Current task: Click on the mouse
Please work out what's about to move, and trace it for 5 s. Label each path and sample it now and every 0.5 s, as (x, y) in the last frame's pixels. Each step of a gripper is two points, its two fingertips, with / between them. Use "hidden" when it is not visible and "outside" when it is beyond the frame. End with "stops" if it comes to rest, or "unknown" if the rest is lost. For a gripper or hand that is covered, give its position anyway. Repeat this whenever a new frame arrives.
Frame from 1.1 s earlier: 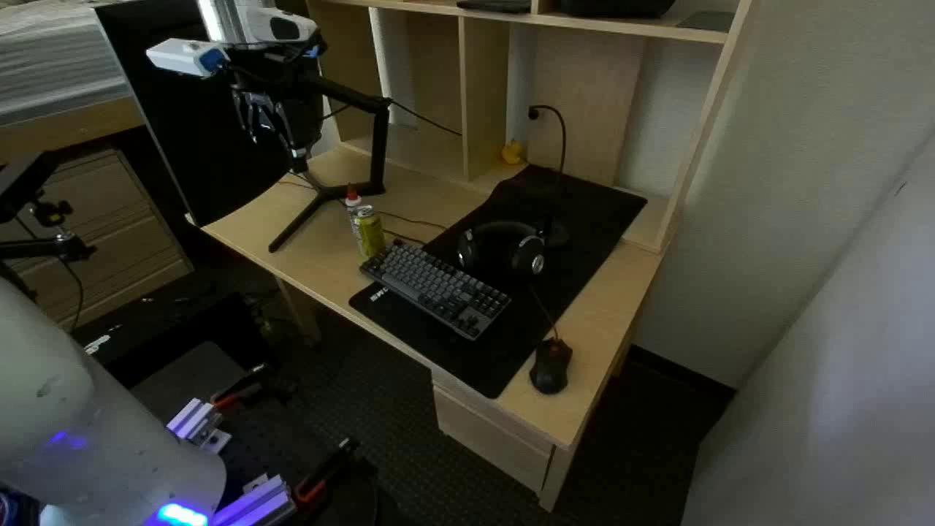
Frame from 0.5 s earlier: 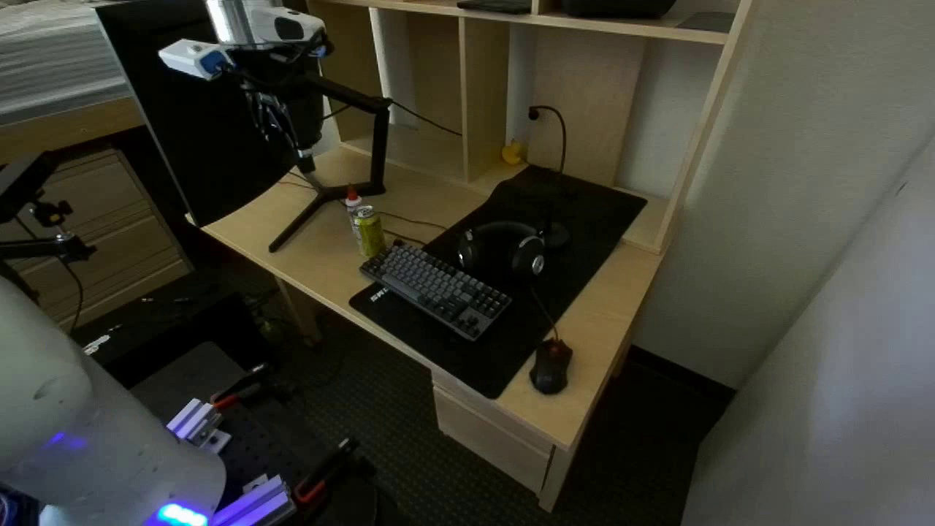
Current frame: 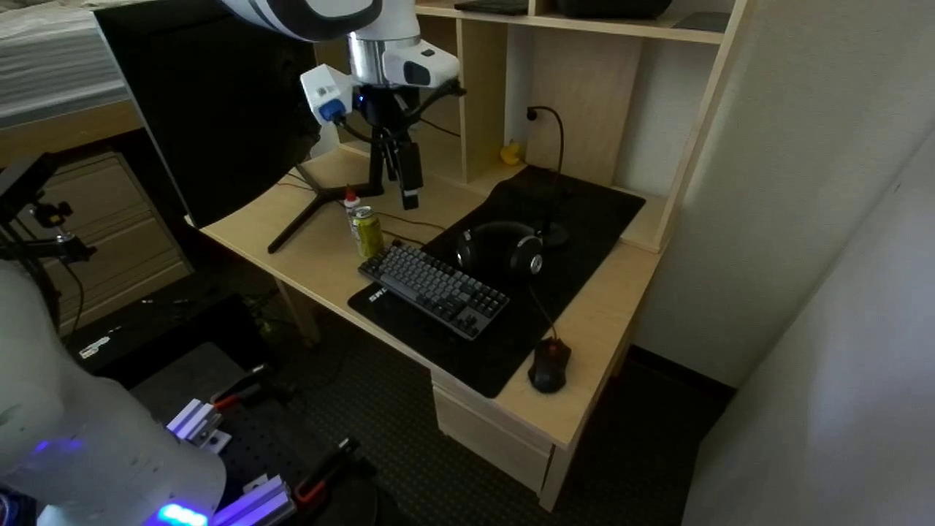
gripper: (414, 205)/(397, 179) (431, 218)/(421, 193) (505, 281)/(507, 250) (508, 293)/(519, 263) (531, 312)/(552, 283) (537, 319)/(562, 291) (543, 331)/(571, 304) (542, 343)/(571, 318) stops

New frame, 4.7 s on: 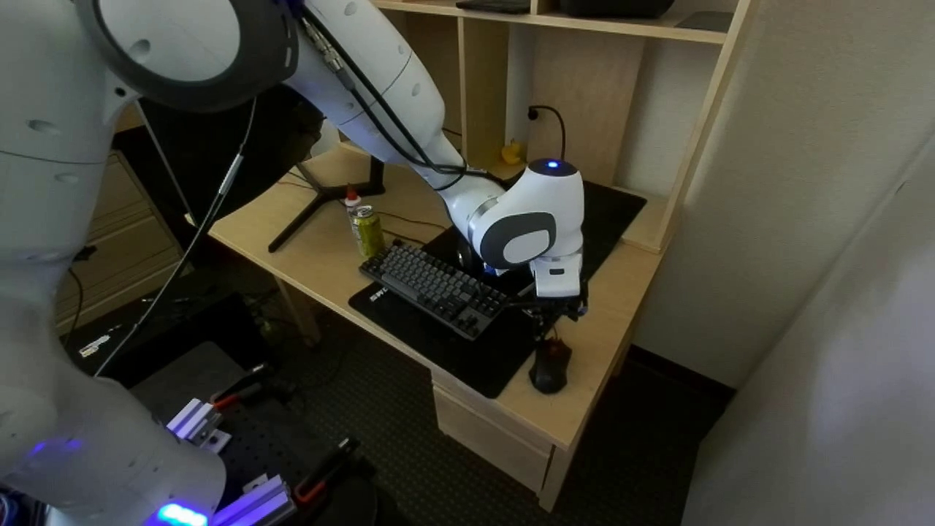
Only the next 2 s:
gripper: (542, 344)/(571, 319) (547, 341)/(576, 315) (553, 328)/(581, 301) (551, 338)/(580, 311) (552, 340)/(581, 314)

